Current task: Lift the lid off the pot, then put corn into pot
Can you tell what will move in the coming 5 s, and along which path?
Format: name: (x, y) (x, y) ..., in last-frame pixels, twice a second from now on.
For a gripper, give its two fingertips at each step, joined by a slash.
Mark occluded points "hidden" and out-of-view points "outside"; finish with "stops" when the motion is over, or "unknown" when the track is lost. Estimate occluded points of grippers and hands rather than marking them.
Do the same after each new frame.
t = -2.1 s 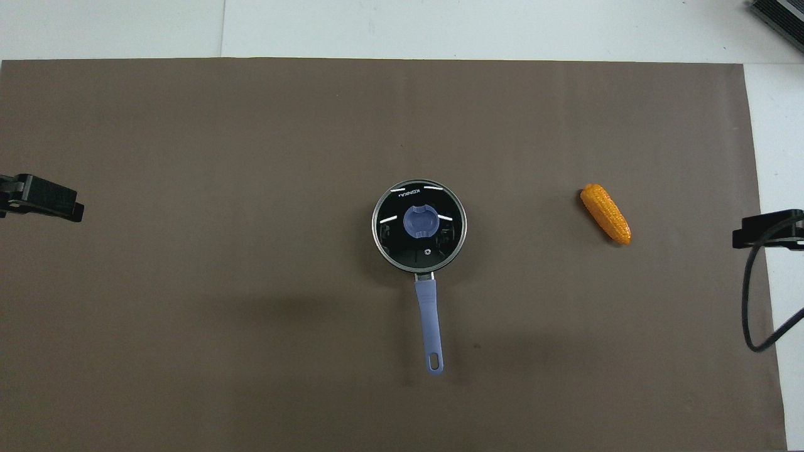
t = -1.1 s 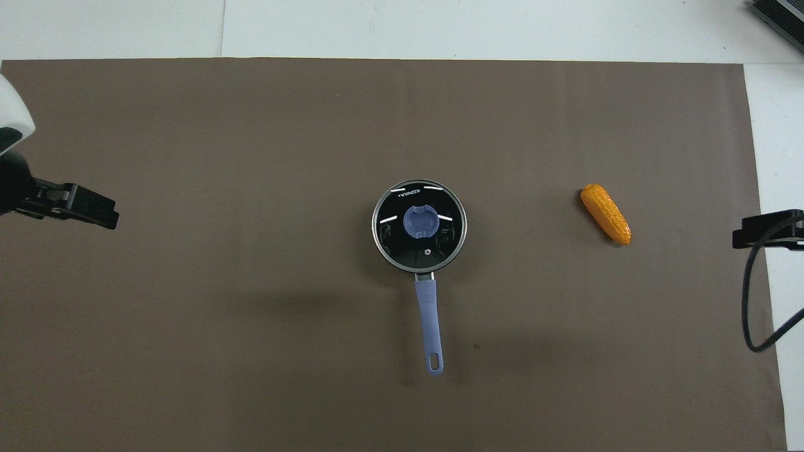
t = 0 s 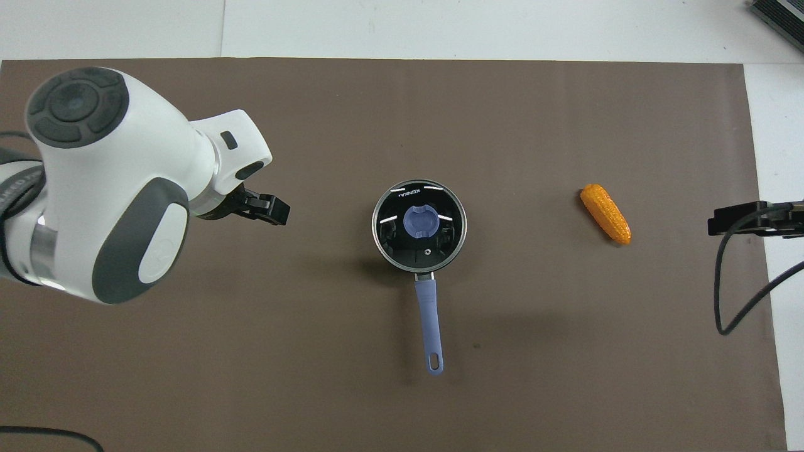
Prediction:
glass lid with blue knob: (420, 226) (420, 226) (420, 226) (420, 226) (420, 226) (419, 226) (418, 223) (400, 217) (341, 207) (282, 208) (256, 244)
yellow corn cob: (605, 215) (605, 215) (605, 215) (605, 215) (605, 215) (605, 215) (608, 212) (615, 199) (587, 188) (521, 193) hidden
robot's left gripper: (271, 215)/(215, 202) (352, 222)/(299, 216) (415, 219)/(363, 219) (440, 211)/(391, 215) (446, 215)/(398, 218) (451, 219)/(402, 223) (436, 218)/(407, 221) (410, 207)/(386, 209) (346, 199)/(322, 200) (282, 198)/(259, 196) (259, 236)/(238, 233)
robot's right gripper: (785, 231)/(715, 228) (738, 186)/(678, 197) (679, 164)/(631, 184) (639, 171)/(605, 201) (624, 191)/(596, 221) (617, 199)/(592, 226) (609, 208)/(598, 218) (625, 198)/(611, 207) (593, 189)/(576, 197) (497, 205)/(478, 210) (433, 224)/(415, 228)

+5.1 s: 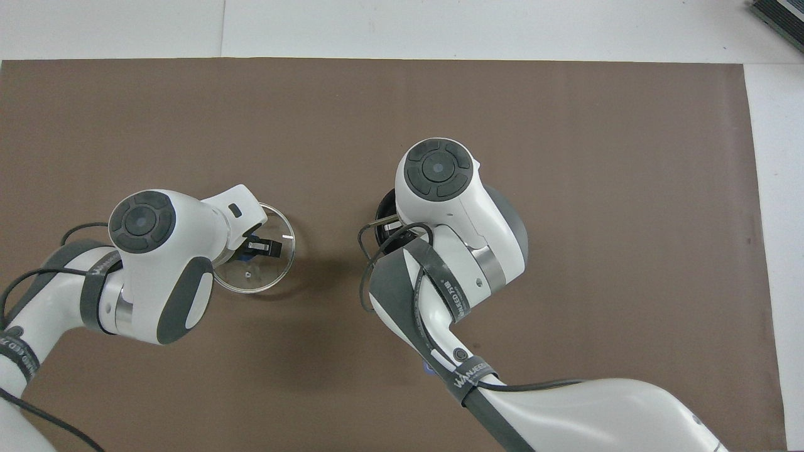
glass lid with blue knob: (253, 249) (253, 269) stops
robot's left gripper: (259, 244)/(238, 241) (260, 270)/(239, 267) (268, 269)/(230, 263) (267, 242)/(220, 236) (212, 186)/(160, 186) (159, 179)/(105, 180) (125, 180)/(64, 181) (95, 191)/(27, 190) (83, 193)/(11, 192) (79, 194)/(6, 193) (72, 200)/outside
robot's right gripper: (432, 226)/(414, 230) (433, 231)/(416, 235) (432, 229)/(415, 233) (434, 228)/(405, 235) (462, 203)/(417, 212) (575, 183)/(516, 184) (714, 213)/(644, 208) (794, 233)/(724, 223) outside/(751, 219) outside/(770, 221) outside/(769, 221)

